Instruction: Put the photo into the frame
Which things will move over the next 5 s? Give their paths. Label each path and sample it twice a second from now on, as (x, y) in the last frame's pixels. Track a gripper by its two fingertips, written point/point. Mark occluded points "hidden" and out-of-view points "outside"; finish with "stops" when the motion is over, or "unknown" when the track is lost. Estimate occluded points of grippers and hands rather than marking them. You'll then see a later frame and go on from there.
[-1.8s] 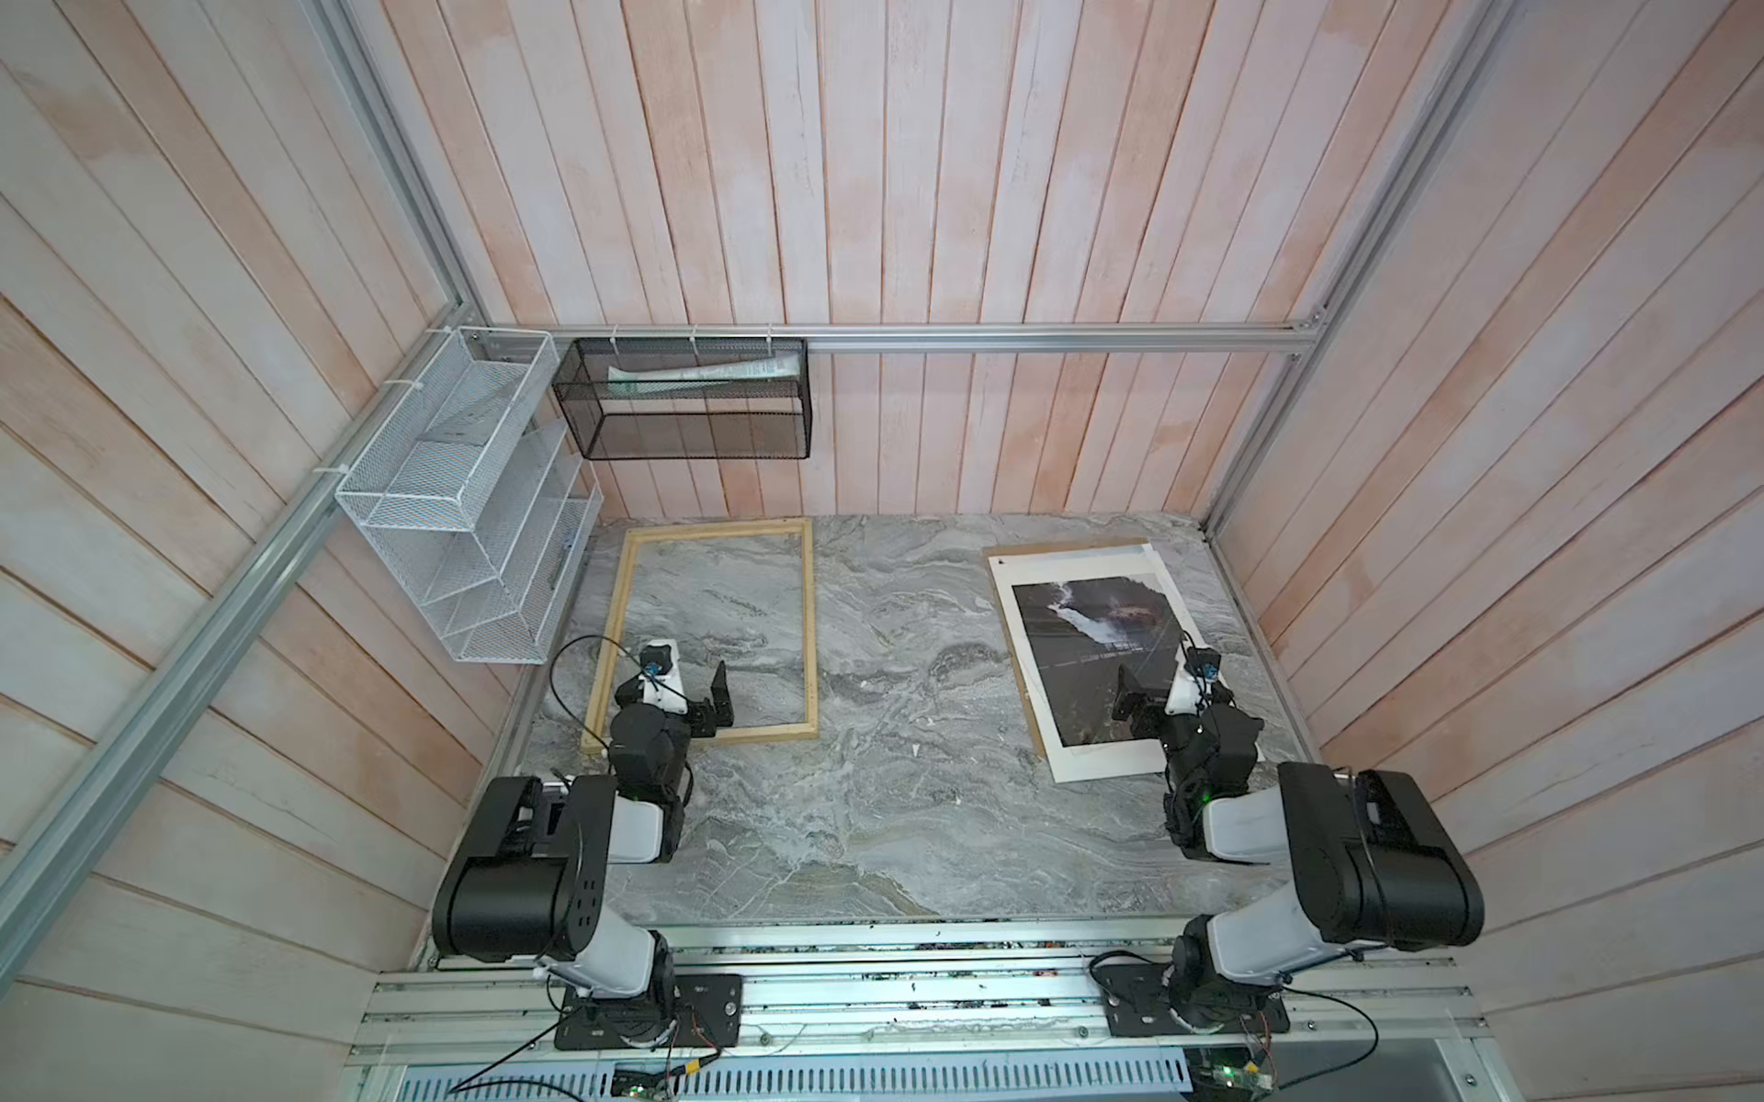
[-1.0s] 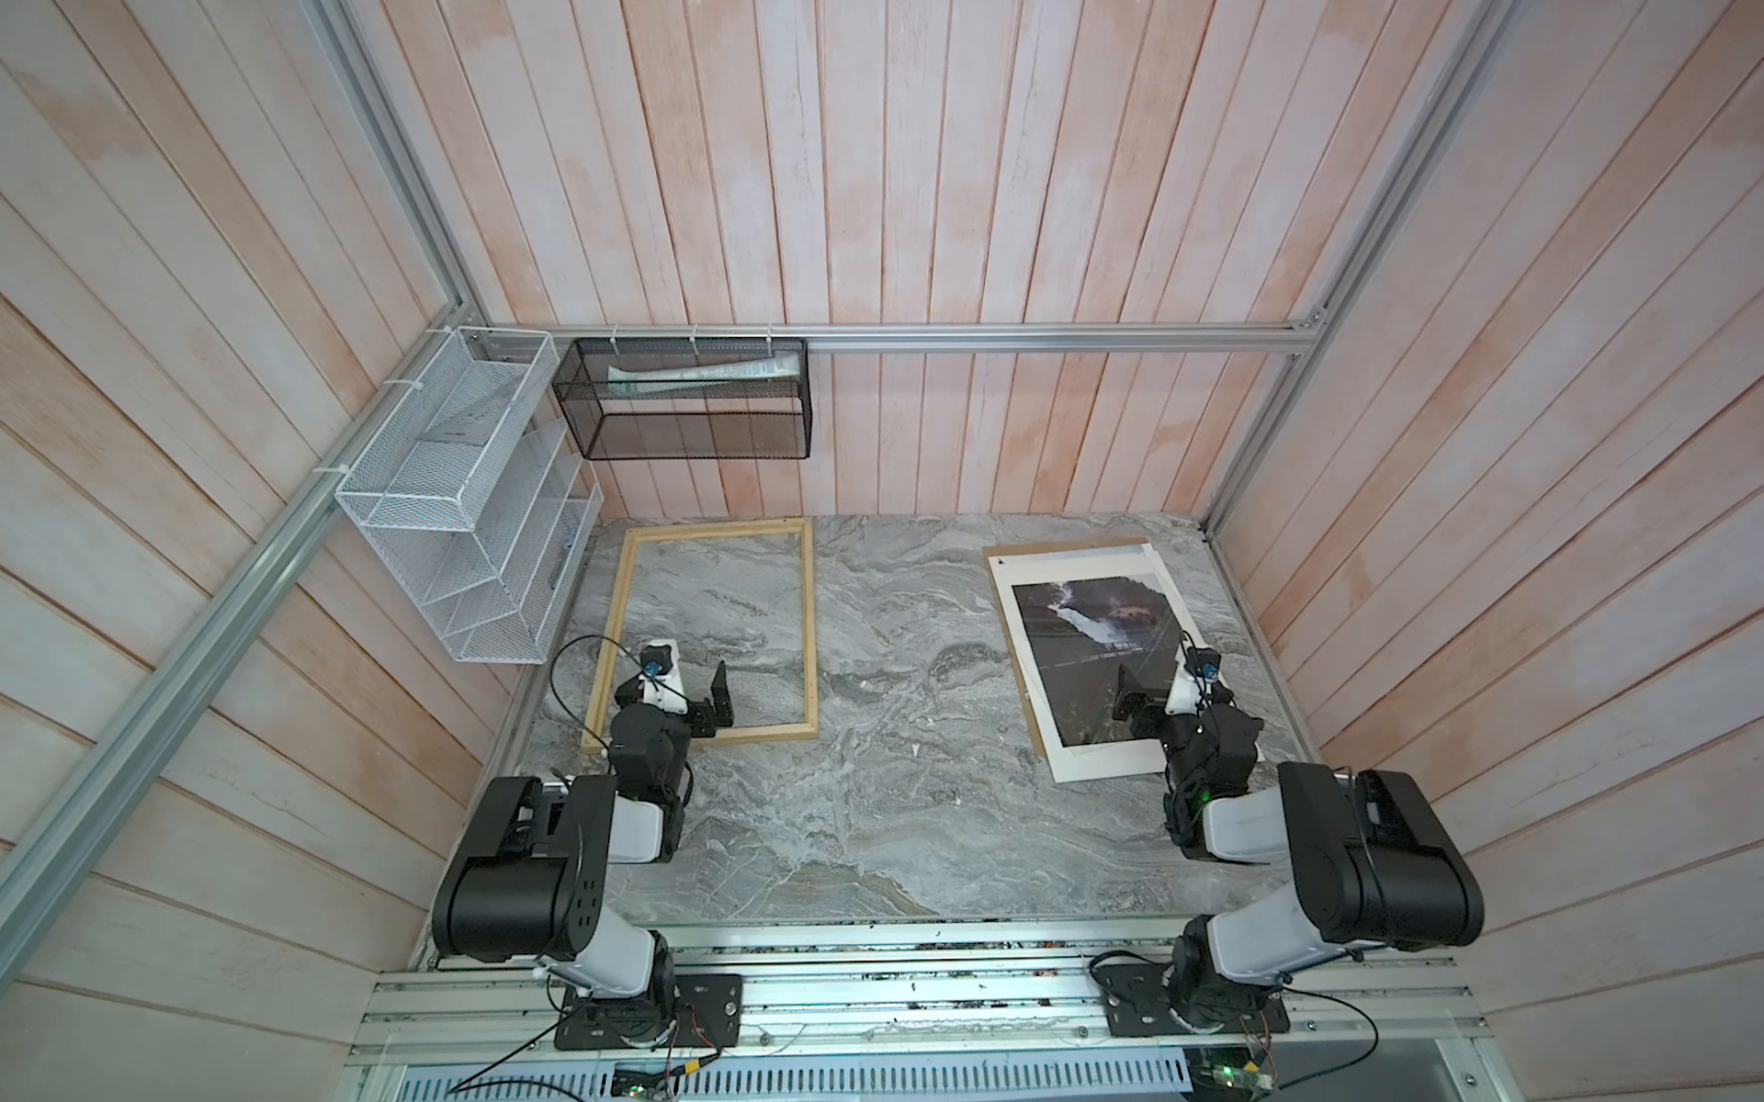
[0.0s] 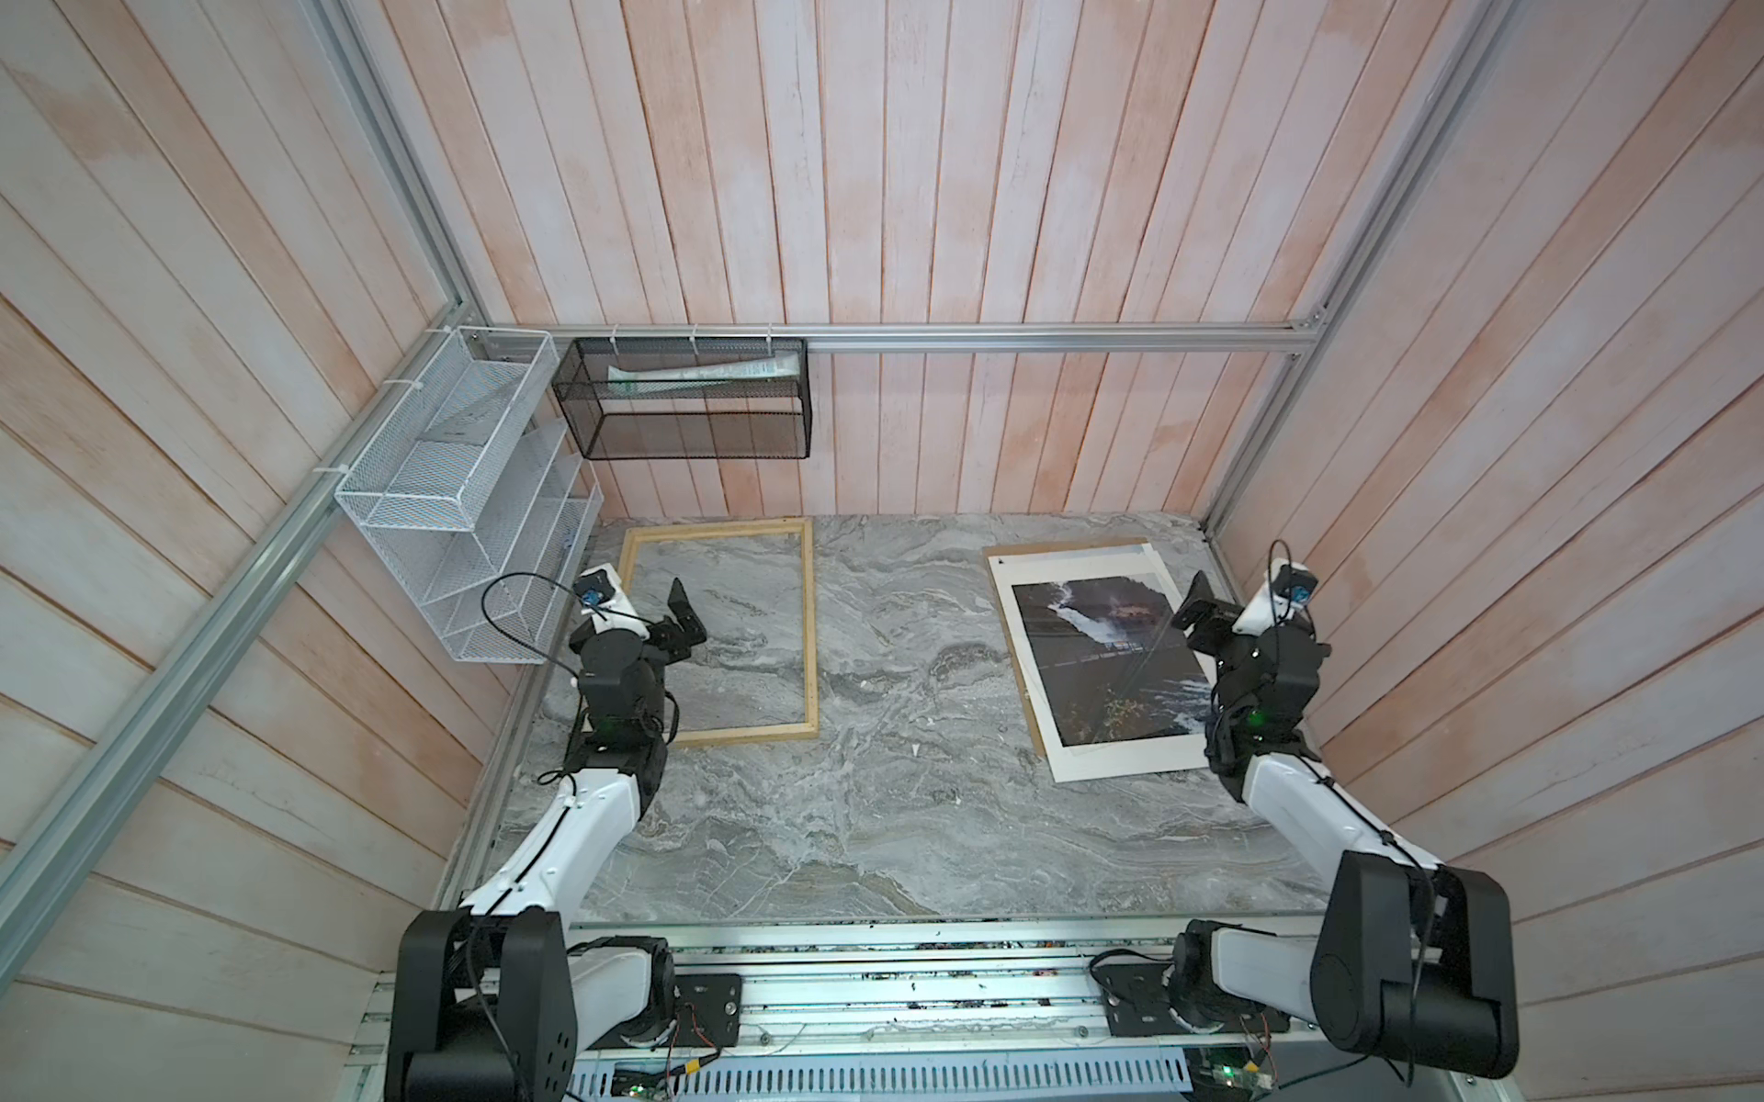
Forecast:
waterfall photo with white border: (1116, 658) (1116, 658) (1116, 658) (1116, 658) (1097, 661) (1078, 667) stops
clear plastic sheet: (1116, 658) (1116, 658) (1116, 658) (1116, 658) (1100, 658) (1080, 664) stops
robot's left gripper: (609, 607)/(677, 584) (733, 664)/(786, 631) (773, 678)/(829, 655) (794, 675)/(849, 657) (864, 675)/(913, 659) (933, 695)/(979, 682) (953, 696)/(994, 680) (962, 694)/(1001, 676) (970, 698)/(1009, 682) stops
robot's right gripper: (1202, 576)/(1273, 598) (1232, 565)/(1286, 589) (1204, 608)/(1243, 634) (1190, 618)/(1221, 641) (1176, 631)/(1197, 653) (1166, 650)/(1183, 672) stops

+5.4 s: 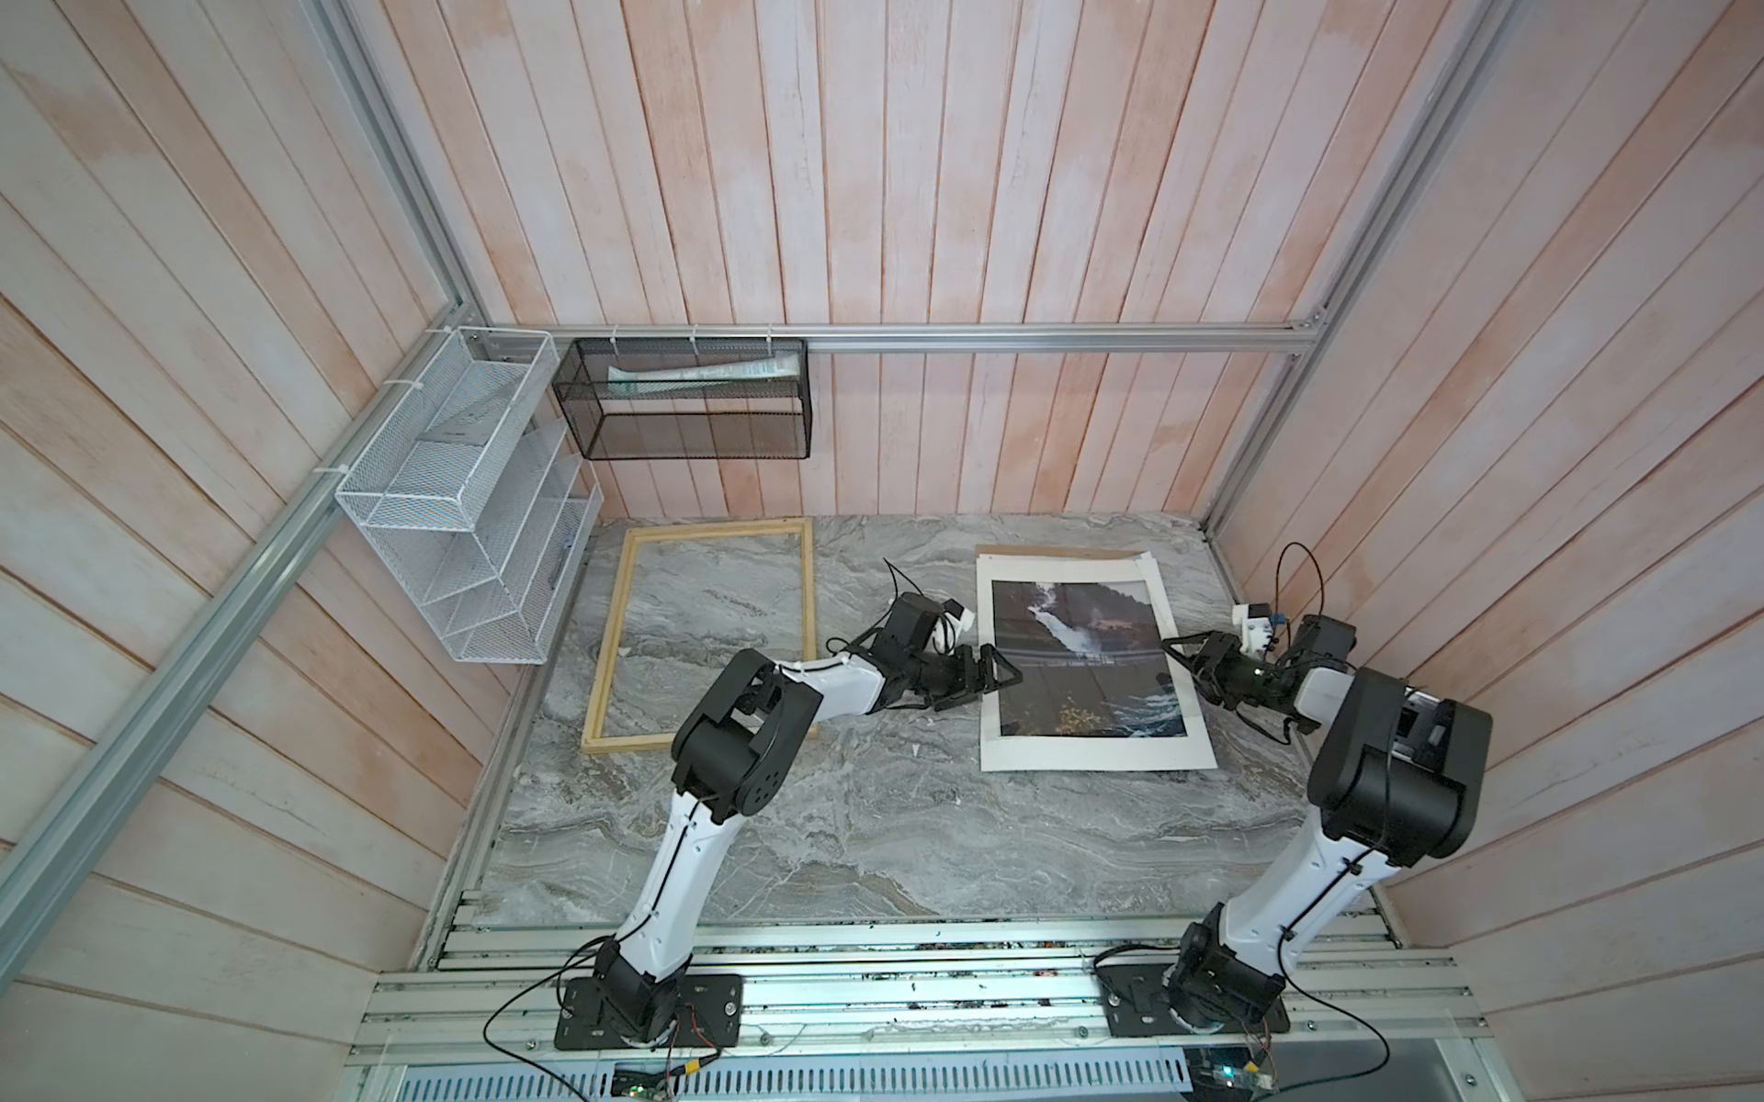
robot's left gripper: (984, 694)/(1021, 679) (984, 694)/(1021, 679) (984, 694)/(1022, 680) (985, 694)/(1022, 680) (984, 698)/(1020, 681) (988, 692)/(1020, 673) (1000, 677)/(1019, 663) (1000, 679)/(1012, 670) (1003, 678)/(1008, 675) (1006, 677)/(1006, 677) (1005, 651)/(1005, 651)
robot's right gripper: (1162, 644)/(1171, 662) (1157, 648)/(1167, 667) (1160, 646)/(1175, 668) (1164, 657)/(1182, 681) (1164, 661)/(1181, 684) (1164, 662)/(1181, 684) (1165, 663)/(1181, 684) (1163, 664)/(1180, 686) (1165, 666)/(1182, 688) (1189, 665)/(1209, 691) (1195, 654)/(1213, 679)

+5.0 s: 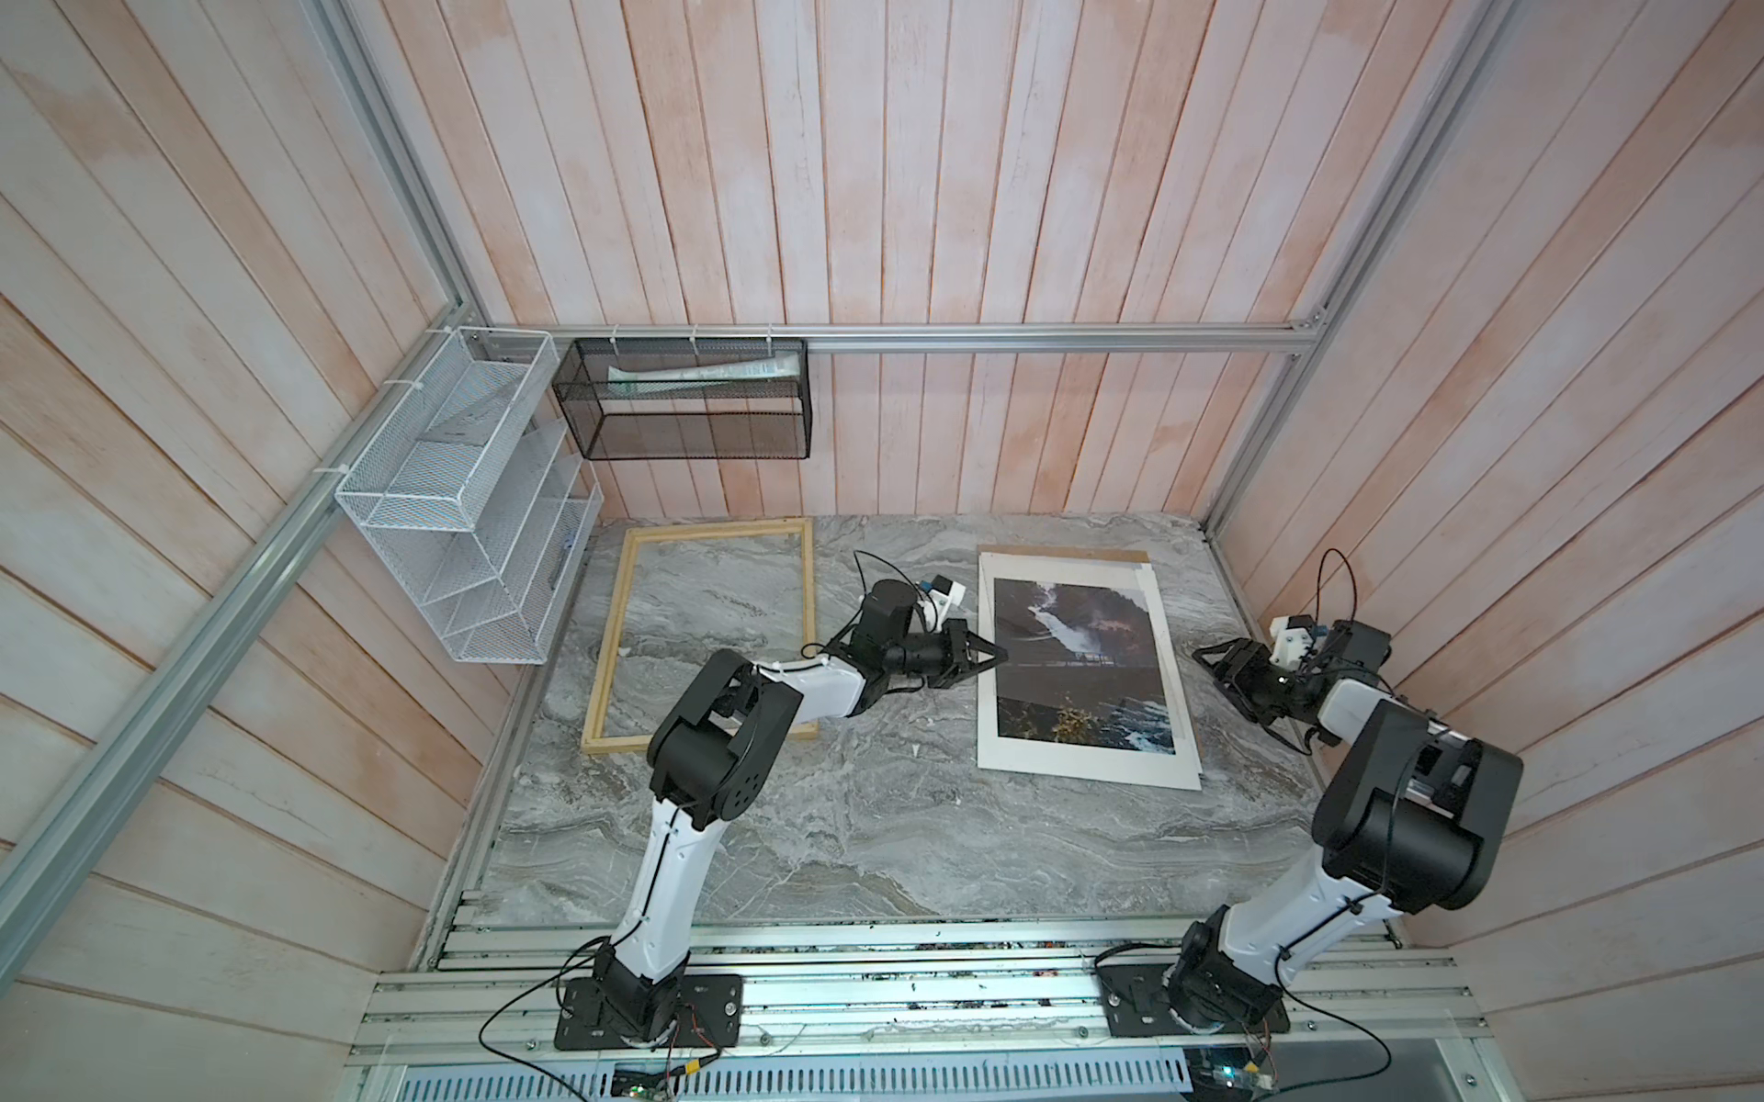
clear plastic sheet: (1078, 658) (1066, 648) (1061, 650) (1059, 649) (1056, 648) (1051, 650) (1044, 655) (1036, 652) (1029, 648) (1002, 635) (980, 635)
robot's left gripper: (1006, 654)/(1006, 654) (984, 628)/(984, 628) (981, 636)/(981, 636) (981, 639)/(981, 639) (977, 644)/(977, 644) (970, 660)/(970, 660) (954, 674)/(954, 674) (938, 678)/(938, 678) (923, 674)/(930, 667) (887, 633)/(900, 623) (782, 636)/(811, 621)
robot's right gripper: (1196, 654)/(1214, 680) (1174, 646)/(1187, 672) (1138, 638)/(1146, 664) (1125, 638)/(1130, 664) (1127, 627)/(1126, 648) (1145, 609)/(1145, 627) (1144, 613)/(1144, 623) (1136, 607)/(1136, 607) (1124, 607)/(1124, 607) (1096, 605)/(1096, 605) (1052, 599)/(1052, 600)

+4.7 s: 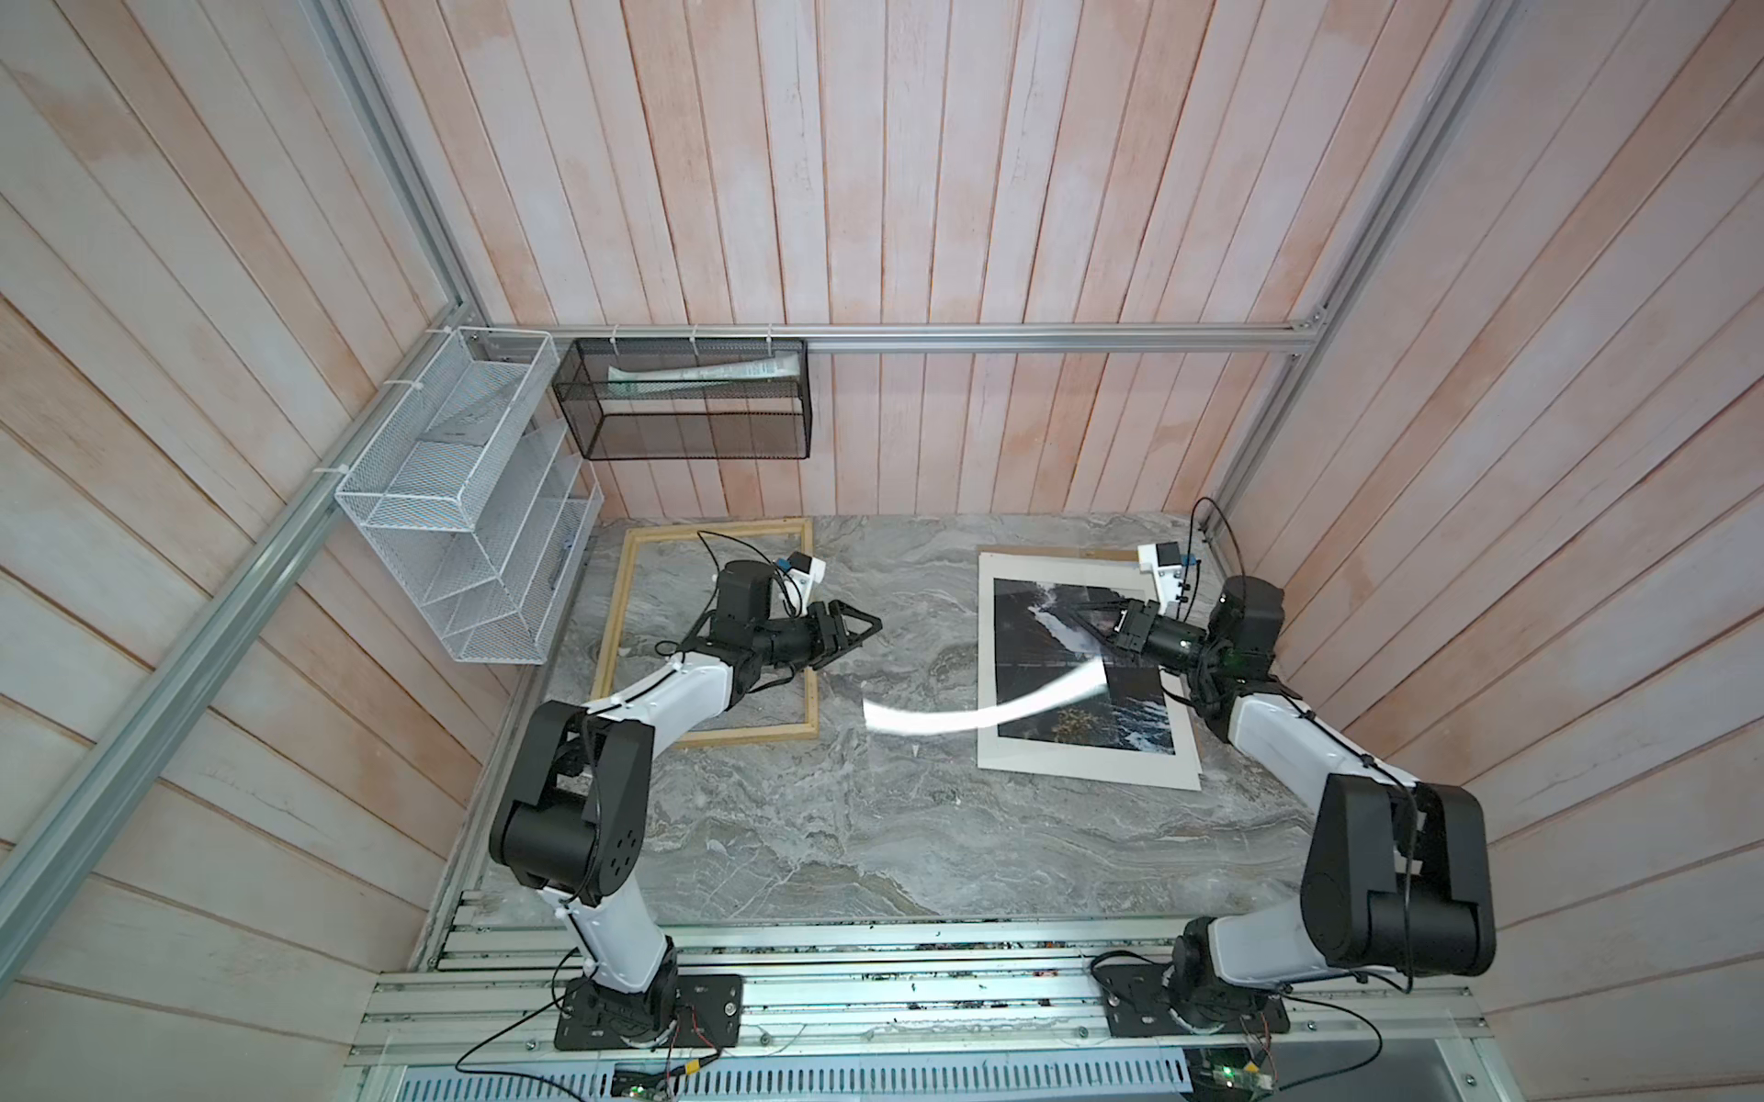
wooden picture frame: (711, 631) (711, 631) (711, 631) (711, 631) (711, 631) (711, 631) (711, 631) (711, 631) (714, 631) (722, 632) (757, 643)
clear plastic sheet: (987, 634) (977, 635) (970, 638) (970, 642) (982, 647) (994, 649) (1004, 650) (1006, 651) (1006, 653) (1011, 652) (1040, 630)
robot's left gripper: (861, 637)/(880, 624) (726, 651)/(759, 634) (637, 661)/(675, 651) (597, 658)/(637, 651) (595, 669)/(634, 662) (600, 671)/(636, 666) (637, 664)/(670, 661) (734, 678)/(767, 674) (786, 682)/(818, 675) (821, 685)/(847, 681) (868, 702)/(892, 700)
robot's right gripper: (1070, 607)/(1070, 607) (1050, 599)/(1050, 599) (1047, 610)/(1047, 610) (1048, 621)/(1048, 622) (1059, 629)/(1059, 629) (1065, 628)/(1065, 628) (1086, 628)/(1086, 628) (1086, 632)/(1086, 633) (1087, 633)/(1087, 633) (1088, 631)/(1088, 631) (1116, 598)/(1116, 598)

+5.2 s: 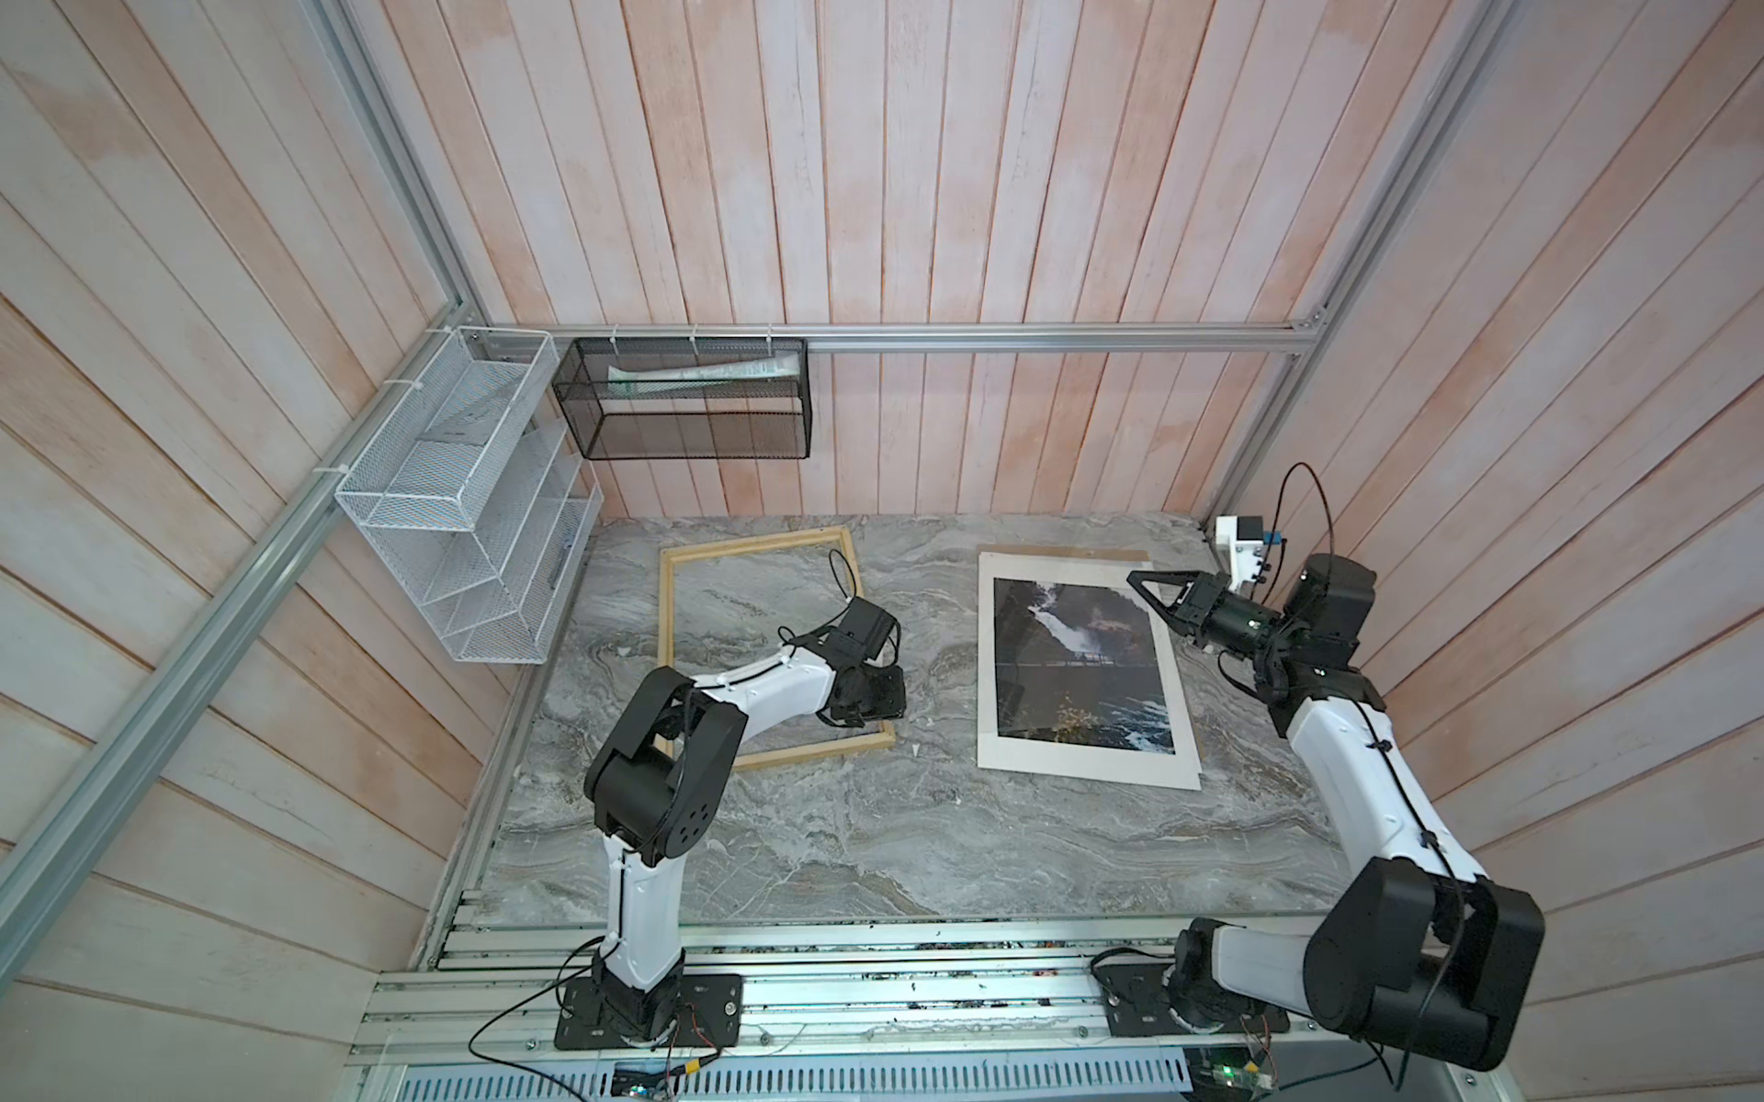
wooden picture frame: (769, 647) (777, 659) (780, 666) (780, 667) (780, 667) (796, 662) (823, 654) stops
clear plastic sheet: (1050, 623) (1056, 615) (1027, 617) (983, 625) (959, 631) (943, 635) (926, 636) (876, 637) (851, 628) (836, 625) (829, 625)
robot's left gripper: (881, 708)/(905, 706) (901, 744)/(922, 744) (803, 682)/(838, 674) (671, 703)/(705, 691) (652, 716)/(686, 705) (689, 713)/(716, 706) (728, 702)/(752, 697) (700, 688)/(730, 681) (671, 705)/(701, 696) stops
robot's right gripper: (1131, 576)/(1131, 576) (1139, 559)/(1139, 559) (1119, 561)/(1119, 561) (1055, 589)/(1055, 590) (1034, 606)/(1034, 606) (1029, 602)/(1029, 602) (1006, 606)/(1006, 606) (952, 612)/(952, 612) (924, 593)/(924, 593) (909, 587)/(909, 587) (902, 590)/(902, 590)

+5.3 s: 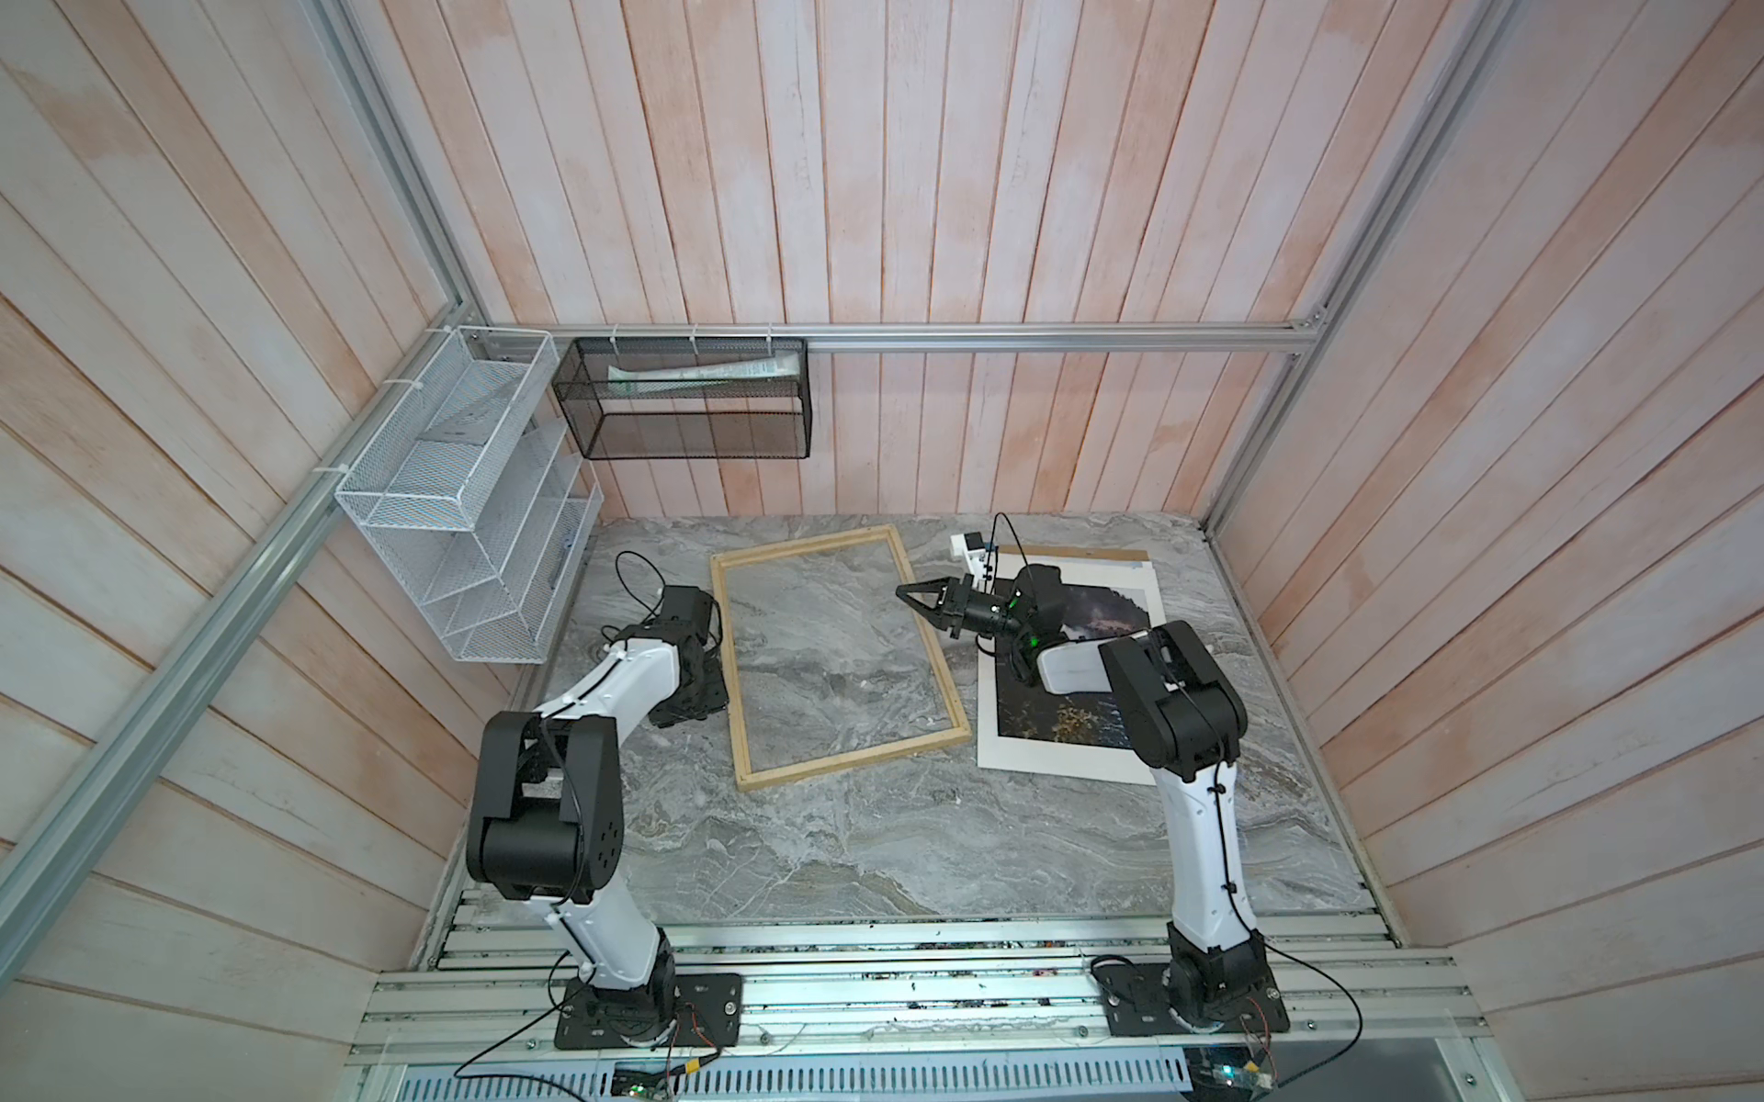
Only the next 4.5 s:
robot's left gripper: (678, 713)/(709, 704) (680, 713)/(711, 704) (681, 713)/(711, 704) (683, 713)/(713, 705) (687, 714)/(718, 706) (694, 713)/(725, 705) (704, 710)/(734, 702) stops
robot's right gripper: (896, 591)/(896, 591) (895, 589)/(895, 589) (894, 593)/(894, 593) (893, 596)/(893, 596) (901, 601)/(901, 601) (901, 600)/(902, 600) (901, 602)/(901, 603) (898, 615)/(898, 616) (898, 619)/(901, 624) (897, 624)/(906, 633)

